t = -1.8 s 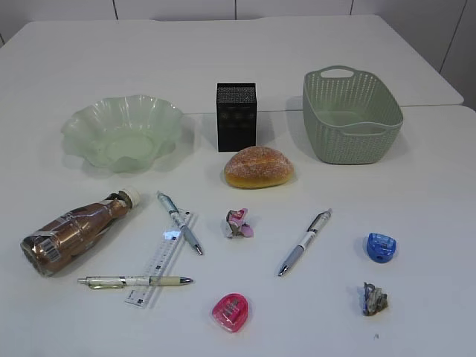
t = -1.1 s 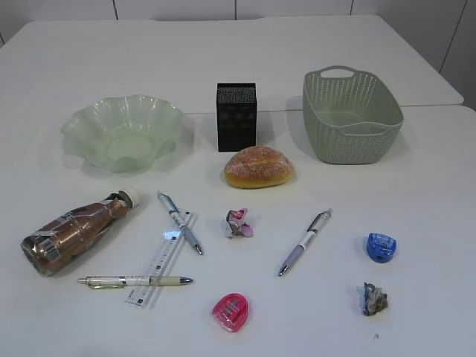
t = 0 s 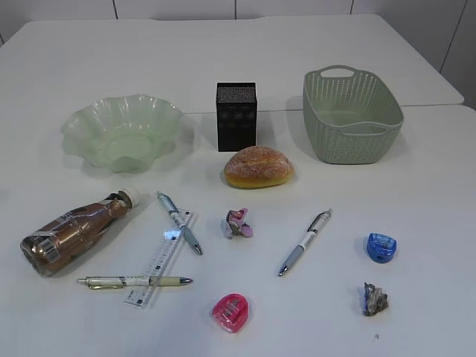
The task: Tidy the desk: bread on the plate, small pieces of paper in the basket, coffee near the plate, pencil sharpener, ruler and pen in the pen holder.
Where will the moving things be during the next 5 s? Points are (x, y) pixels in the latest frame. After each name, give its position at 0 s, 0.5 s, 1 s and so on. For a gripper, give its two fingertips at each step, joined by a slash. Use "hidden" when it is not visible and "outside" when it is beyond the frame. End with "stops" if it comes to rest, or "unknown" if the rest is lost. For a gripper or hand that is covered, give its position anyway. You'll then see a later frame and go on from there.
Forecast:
sugared bread roll: (258, 167) (258, 167) (258, 167) (258, 167) (258, 167) (258, 167) (258, 167) (259, 169) (263, 174) (267, 177) (268, 179)
robot's left gripper: outside (119, 72)/(145, 86) (193, 123)/(225, 145) (226, 129)/(255, 149) (236, 137)/(263, 155) (243, 130)/(270, 147) (249, 137)/(276, 153) (252, 151)/(278, 167) (249, 167)/(276, 182) (254, 171)/(282, 184) (263, 165)/(292, 175)

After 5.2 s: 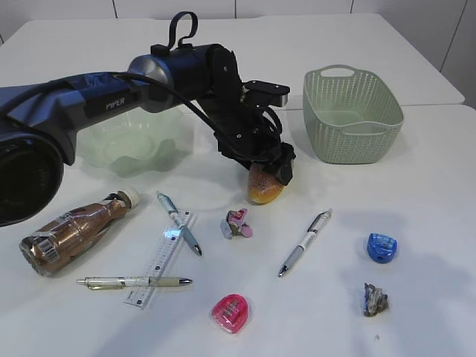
sugared bread roll: (269, 179) (271, 179) (266, 190) (261, 163) (239, 104) (191, 48) (120, 36) (102, 73) (103, 117) (112, 141) (115, 141)
robot's left gripper: (263, 173)/(291, 184) (268, 178)/(285, 184) (265, 192)/(276, 196) (263, 168)/(273, 171) (253, 121)/(265, 122) (187, 47)/(200, 46) (121, 37)/(135, 36) (95, 72)/(109, 73) (100, 119)/(114, 121) (109, 144)/(125, 145) (104, 138)/(132, 139)

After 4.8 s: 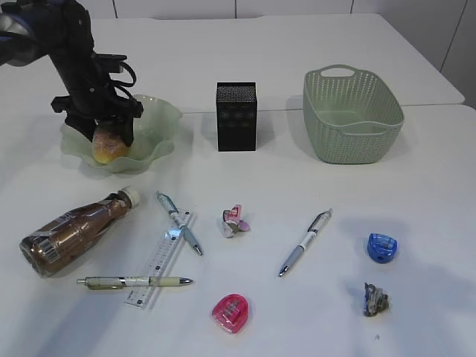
sugared bread roll: (112, 141) (121, 141) stops
robot's left gripper: (104, 144)/(130, 145) (107, 132)/(138, 131) (100, 123)/(132, 122) (84, 60)/(118, 55) outside outside stops
robot's right gripper: outside outside outside (472, 177)/outside (441, 145)/outside (407, 135)/(438, 141) (302, 154)/(333, 150) (268, 155)/(298, 144) (252, 206)/(278, 193) (227, 197)/(253, 186) (224, 206)/(249, 194)

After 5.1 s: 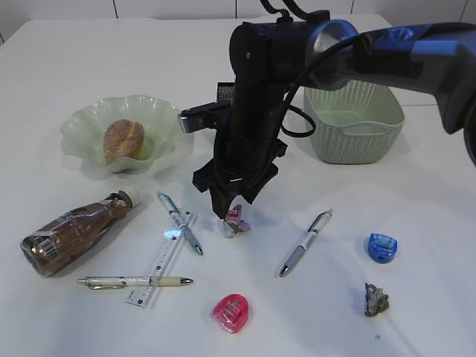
pink crumpled paper: (235, 222) (235, 222) (235, 222) (235, 222) (235, 222) (235, 222) (236, 221) (234, 214) (229, 186) (258, 139) (320, 101)
robot's right gripper: (225, 210)/(250, 198) (228, 219)/(252, 207) (229, 227)/(253, 215) (227, 226)/(251, 214) (225, 224)/(249, 211) (225, 227)/(249, 215) (229, 227)/(246, 218) (236, 221)/(238, 221) (227, 194)/(228, 194) (256, 143)/(257, 143) (324, 87)/(325, 87)

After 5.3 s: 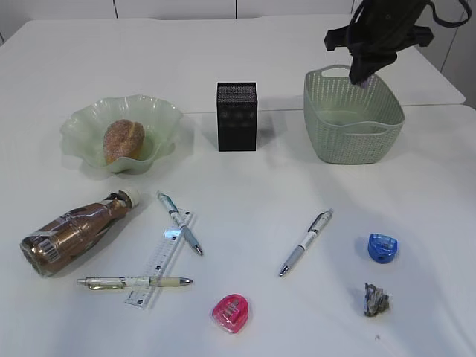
pink crumpled paper: (359, 77) (346, 106) (348, 137) hidden hidden hidden hidden hidden hidden hidden hidden
robot's right gripper: (360, 82)/(361, 82) (348, 101)/(358, 101) (340, 111)/(369, 109) (374, 55)/(410, 53) (429, 92)/(472, 92) (438, 229)/outside (402, 250)/(446, 252) (369, 293)/(411, 292) (361, 305)/(400, 304) (358, 307)/(397, 306) (359, 309)/(396, 308)

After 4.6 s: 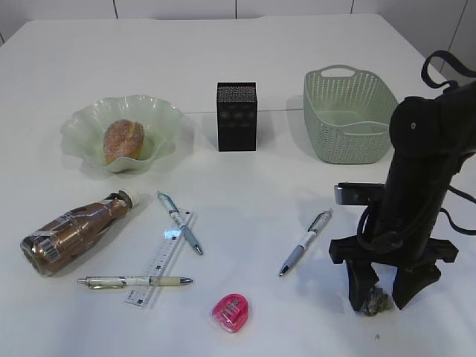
grey crumpled paper: (375, 300) (375, 302) (376, 303) (358, 237) (347, 149) (348, 99) (365, 89) (360, 112) (360, 127) stops
robot's left gripper: outside outside outside outside outside outside outside outside outside outside outside/(40, 112)
robot's right gripper: (358, 310)/(397, 309) (362, 308)/(393, 308) (380, 307)/(382, 307) (376, 276)/(378, 276) (352, 163)/(354, 162) (356, 98)/(358, 98) (371, 90)/(373, 89) (370, 106)/(374, 105) (354, 105)/(386, 100) (375, 57)/(412, 55) (402, 12)/(445, 17)

